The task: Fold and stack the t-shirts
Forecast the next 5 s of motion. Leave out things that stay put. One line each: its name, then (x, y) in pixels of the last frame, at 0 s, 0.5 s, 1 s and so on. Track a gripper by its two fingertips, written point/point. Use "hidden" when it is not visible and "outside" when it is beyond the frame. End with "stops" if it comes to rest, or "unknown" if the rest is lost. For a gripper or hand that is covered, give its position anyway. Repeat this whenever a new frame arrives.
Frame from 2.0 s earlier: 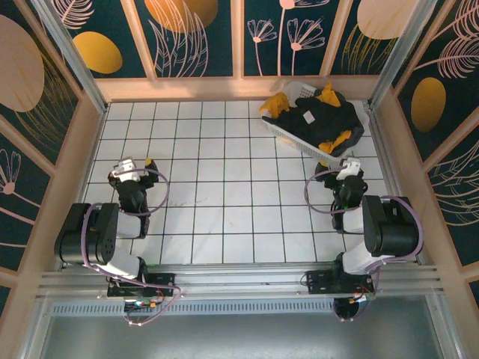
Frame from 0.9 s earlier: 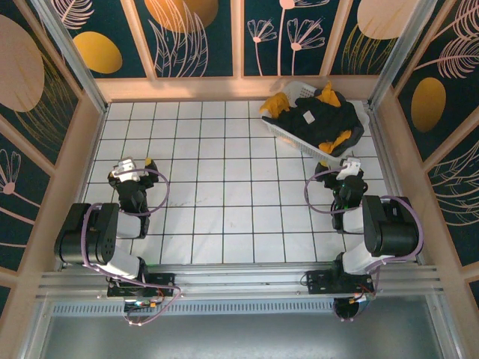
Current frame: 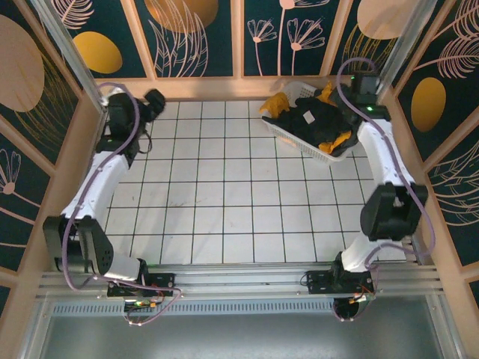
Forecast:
black t-shirt: (314, 120) (314, 120) (316, 108) (317, 96) (310, 91) (268, 118) (226, 145) (193, 166) (193, 166) (190, 165) (188, 162)
white laundry basket: (314, 122) (314, 122) (314, 122) (314, 122) (316, 122) (323, 120) (330, 119) (335, 117) stops
yellow t-shirt: (309, 120) (309, 120) (309, 120) (309, 120) (311, 119) (319, 118) (327, 117) (334, 116) stops
robot's left gripper: (136, 112)/(155, 95) (200, 138)/(218, 129) (211, 138)/(228, 129) (198, 135)/(216, 125) (151, 133)/(171, 119) (151, 169)/(172, 154) (149, 193)/(162, 175) (164, 182)/(177, 163) (190, 174)/(202, 163) (181, 167)/(181, 167) (140, 151)/(140, 151)
robot's right gripper: (340, 94)/(357, 107) (325, 127)/(333, 132) (326, 101)/(328, 102) (353, 38)/(355, 39) (248, 42)/(251, 42) (217, 163)/(229, 162) (246, 134)/(254, 138) (275, 124)/(283, 129) (250, 164)/(263, 167) (247, 185)/(260, 187) (269, 172)/(269, 173)

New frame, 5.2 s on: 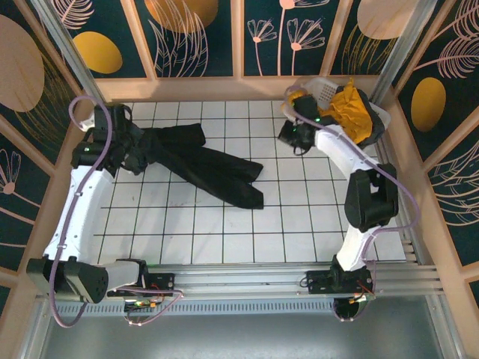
black t-shirt: (187, 161) (189, 167) (189, 172) (187, 167) (198, 148) (218, 137) (224, 152) (230, 167) (232, 170) (233, 169) (222, 130)
robot's left gripper: (129, 134)/(129, 134) (114, 125)/(114, 125) (115, 129)/(115, 129) (114, 133)/(114, 133) (122, 117)/(122, 117) (181, 147)/(181, 146) (181, 189)/(196, 180) (187, 212)/(196, 202) (195, 205)/(203, 196) (212, 202)/(213, 201) (159, 111)/(160, 111)
robot's right gripper: (285, 140)/(285, 140) (241, 182)/(254, 180) (212, 231)/(224, 218) (211, 227)/(212, 226) (264, 116)/(265, 116) (308, 110)/(308, 110) (332, 136)/(332, 137) (331, 140)/(332, 140) (328, 147)/(328, 147) (325, 145)/(325, 145) (322, 82)/(322, 83)

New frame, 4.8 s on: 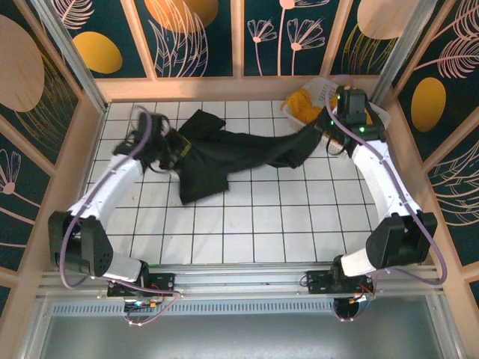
black t-shirt: (228, 151) (213, 99) (210, 126) (211, 118) (212, 110) (213, 111) (213, 126) (209, 146) (201, 169) stops
robot's left gripper: (187, 147)/(188, 147) (118, 70)/(118, 70) (97, 63)/(97, 63) (122, 76)/(122, 75) (127, 84)/(127, 84) (115, 82)/(115, 82) (75, 81)/(75, 81) (119, 87)/(125, 66) (130, 180)/(140, 162) (133, 193)/(143, 176) (133, 188)/(142, 171)
robot's right gripper: (322, 119)/(322, 120) (332, 55)/(332, 55) (333, 42)/(333, 42) (308, 48)/(308, 48) (311, 47)/(311, 47) (324, 58)/(324, 58) (358, 69)/(358, 69) (284, 48)/(296, 55) (263, 149)/(275, 152) (267, 207)/(281, 208) (268, 216)/(276, 215)

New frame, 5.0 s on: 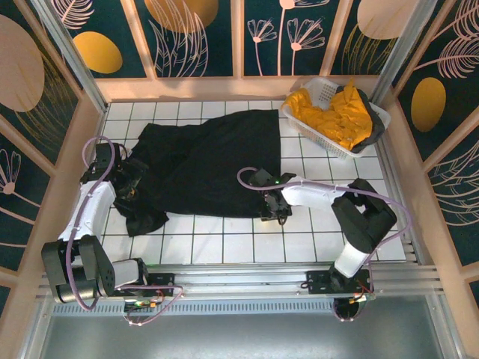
black t-shirt: (201, 169) (208, 170) (216, 171) (223, 172) (224, 132) (224, 91) (210, 96) (198, 131) (183, 64) (204, 145) (210, 166)
robot's left gripper: (133, 188)/(142, 171) (130, 197)/(140, 180) (132, 216)/(141, 205) (138, 223)/(145, 214) (146, 207)/(147, 206) (103, 77)/(103, 77) (44, 55)/(44, 55) (78, 58)/(78, 58) (54, 53)/(54, 53) (115, 199)/(117, 180) (150, 217)/(157, 204)
robot's right gripper: (268, 216)/(276, 215) (306, 202)/(306, 202) (310, 201)/(310, 201) (310, 201)/(310, 201) (306, 196)/(306, 196) (321, 53)/(321, 53) (363, 40)/(363, 40) (303, 41)/(303, 41) (310, 40)/(310, 40) (302, 164)/(315, 173) (286, 180)/(297, 183)

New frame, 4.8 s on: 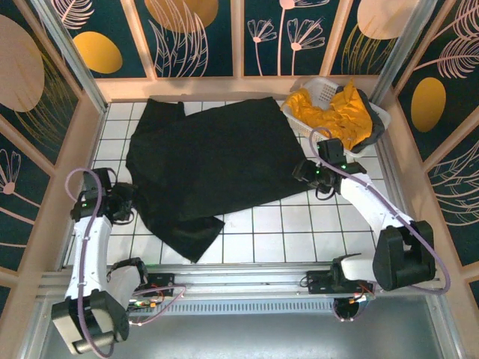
robot's left gripper: (128, 207)/(133, 192) (157, 210)/(164, 198) (149, 189)/(158, 176) (173, 230)/(186, 221) (177, 247)/(193, 237) (186, 245)/(187, 245) (176, 227)/(176, 227) (171, 227)/(171, 227) (155, 226)/(156, 226) (149, 231)/(149, 231) (151, 196)/(151, 196)
robot's right gripper: (298, 174)/(313, 182) (272, 177)/(280, 179) (269, 172)/(278, 174) (270, 151)/(283, 155) (276, 156)/(289, 161) (284, 162)/(296, 168) (314, 178)/(321, 185) (307, 183)/(313, 188) (303, 193)/(303, 193) (305, 213)/(305, 213) (299, 197)/(299, 197)

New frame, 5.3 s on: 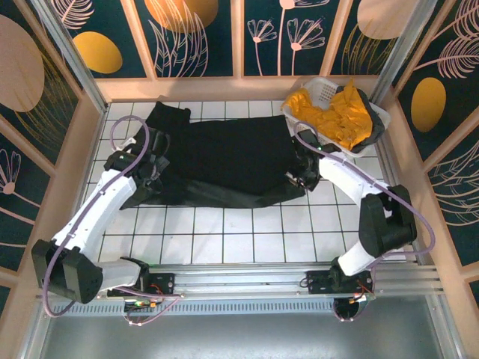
robot's left gripper: (151, 167)/(151, 167) (145, 164)/(145, 164) (146, 158)/(146, 158) (124, 164)/(140, 155) (124, 203)/(135, 190) (119, 193)/(126, 188) (114, 193)/(122, 187) (133, 203)/(141, 195) (140, 202)/(140, 202) (131, 199)/(131, 198) (117, 199)/(125, 193)
robot's right gripper: (296, 182)/(296, 182) (295, 170)/(295, 170) (293, 166)/(293, 166) (293, 159)/(304, 166) (288, 175)/(297, 180) (292, 176)/(301, 181) (296, 175)/(306, 180) (300, 174)/(311, 179) stops

